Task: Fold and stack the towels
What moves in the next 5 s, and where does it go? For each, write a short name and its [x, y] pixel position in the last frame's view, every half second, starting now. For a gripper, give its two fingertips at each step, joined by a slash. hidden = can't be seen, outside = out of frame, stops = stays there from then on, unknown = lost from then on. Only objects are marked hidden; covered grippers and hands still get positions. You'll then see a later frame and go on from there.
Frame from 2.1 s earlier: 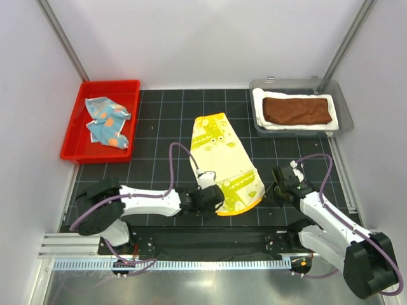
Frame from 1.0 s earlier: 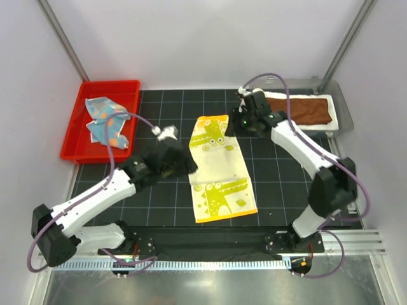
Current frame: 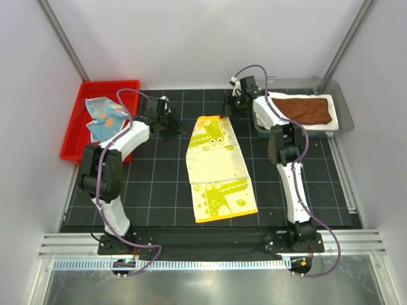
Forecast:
yellow crocodile towel: [219, 170] [217, 170] [217, 176] [217, 185] [218, 192] [218, 192] [218, 192] [218, 189] [214, 170] [201, 133] [201, 137]
robot's left gripper: [178, 136]/[186, 132] [174, 134]/[182, 130] [169, 138]/[177, 134] [169, 152]/[178, 147] [192, 143]/[201, 142] [210, 156]/[219, 161] [206, 164]/[215, 170] [210, 161]/[210, 162] [182, 115]/[182, 115] [183, 86]/[183, 86] [176, 105]/[176, 105]
robot's right gripper: [220, 118]/[229, 118] [221, 118]/[221, 118] [215, 131]/[215, 131] [216, 196]/[216, 196] [221, 196]/[221, 196] [222, 195]/[222, 195] [223, 194]/[223, 194] [224, 192]/[224, 192] [221, 124]/[221, 124] [216, 86]/[216, 86] [219, 101]/[219, 101]

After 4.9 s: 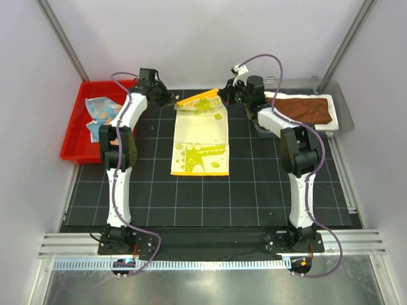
yellow crocodile towel: [201, 135] [200, 144] [202, 151] [203, 151] [203, 151] [203, 151] [203, 151] [203, 151] [201, 149] [198, 153] [196, 155]
robot's left gripper: [178, 101]/[178, 101] [177, 115]/[177, 115] [181, 135]/[181, 135] [183, 163]/[188, 160] [175, 161]/[184, 158] [175, 170]/[183, 168] [178, 170]/[183, 168] [179, 169]/[179, 169] [177, 154]/[178, 154] [171, 165]/[171, 165] [167, 168]/[167, 168]
robot's right gripper: [219, 93]/[219, 93] [222, 114]/[223, 114] [229, 127]/[229, 127] [231, 151]/[237, 150] [234, 158]/[242, 160] [227, 171]/[235, 175] [230, 168]/[237, 173] [234, 169]/[236, 170] [230, 163]/[230, 163] [227, 169]/[227, 169] [221, 171]/[221, 171]

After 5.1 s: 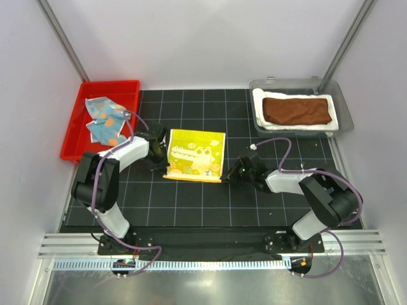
robot's left gripper: [165, 173]/[165, 173] [165, 174]/[165, 174] [164, 159]/[173, 159] [175, 132]/[179, 131] [174, 135]/[178, 134] [169, 127]/[176, 127] [171, 127]/[176, 128] [171, 129]/[176, 131] [173, 130]/[173, 130] [170, 118]/[170, 118] [164, 130]/[164, 130]
robot's right gripper: [222, 178]/[222, 178] [221, 177]/[221, 178] [222, 166]/[228, 168] [215, 129]/[218, 129] [219, 138]/[221, 138] [219, 136]/[224, 135] [221, 132]/[226, 130] [220, 134]/[224, 133] [221, 134]/[222, 134] [224, 127]/[224, 126] [217, 139]/[218, 138]

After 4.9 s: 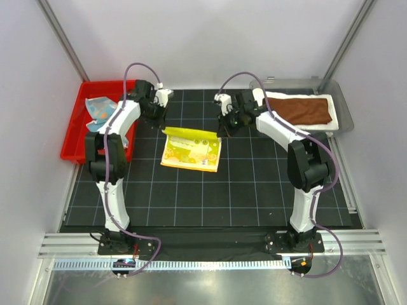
yellow crocodile towel: [191, 149] [190, 154] [190, 155] [190, 156] [190, 156] [189, 157] [189, 157] [190, 159] stops
robot's left gripper: [165, 128]/[165, 128] [163, 138]/[163, 138] [162, 147]/[162, 147] [163, 153]/[163, 153] [156, 151]/[162, 153] [167, 158]/[172, 158] [164, 154]/[171, 153] [159, 159]/[166, 158] [163, 172]/[170, 169] [162, 152]/[169, 150] [164, 164]/[169, 162]
robot's right gripper: [218, 135]/[219, 135] [219, 147]/[219, 146] [217, 159]/[218, 159] [218, 159]/[219, 159] [217, 168]/[221, 166] [208, 159]/[212, 158] [210, 167]/[214, 167] [209, 172]/[212, 173] [220, 176]/[225, 176] [216, 155]/[228, 157] [213, 157]/[224, 159]

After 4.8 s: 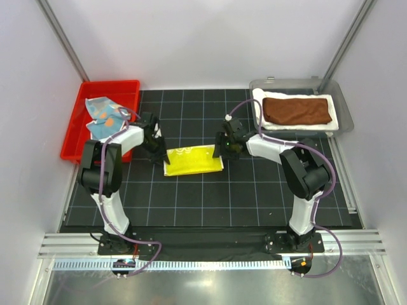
yellow crocodile towel: [193, 160] [193, 160] [193, 161] [195, 160] [210, 146] [235, 122] [260, 109] [283, 99] [291, 105] stops
robot's left gripper: [164, 164]/[169, 163] [164, 164]/[169, 162] [165, 164]/[170, 162] [167, 163]/[172, 160] [165, 146]/[172, 143] [166, 156]/[173, 153] [171, 157]/[177, 153] [172, 158]/[177, 154] [172, 157]/[178, 154] [150, 125]/[159, 122] [101, 131]/[110, 126]
robot's right gripper: [214, 157]/[226, 158] [213, 158]/[219, 159] [217, 162]/[217, 162] [214, 156]/[215, 156] [232, 133]/[232, 133] [251, 108]/[252, 108] [281, 95]/[282, 95] [304, 93]/[305, 93] [310, 104]/[317, 106] [298, 96]/[317, 105] [283, 98]/[297, 104]

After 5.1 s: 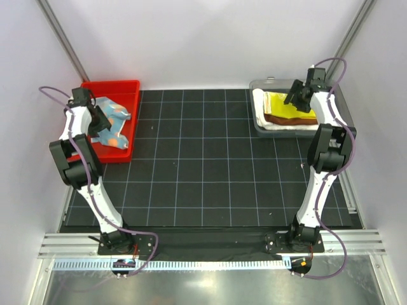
blue towel with orange dots: [107, 123] [108, 123] [127, 129] [204, 170] [202, 179] [202, 179] [202, 179] [194, 179] [192, 181] [191, 181] [194, 165]
robot's left gripper: [101, 135]/[110, 130] [111, 132]/[112, 132] [132, 87]/[132, 87] [185, 183]/[188, 183] [180, 171]/[192, 171] [221, 128]/[229, 132] [227, 146]/[227, 146] [185, 138]/[185, 138] [169, 154]/[169, 154] [168, 155]/[168, 155] [179, 120]/[179, 120]
robot's right gripper: [284, 103]/[297, 109] [279, 102]/[291, 109] [245, 86]/[264, 91] [250, 149]/[269, 156] [231, 150]/[246, 155] [243, 141]/[259, 147] [243, 144]/[257, 149] [216, 134]/[226, 133] [191, 133]/[196, 132] [187, 142]/[190, 142] [212, 116]/[213, 116]

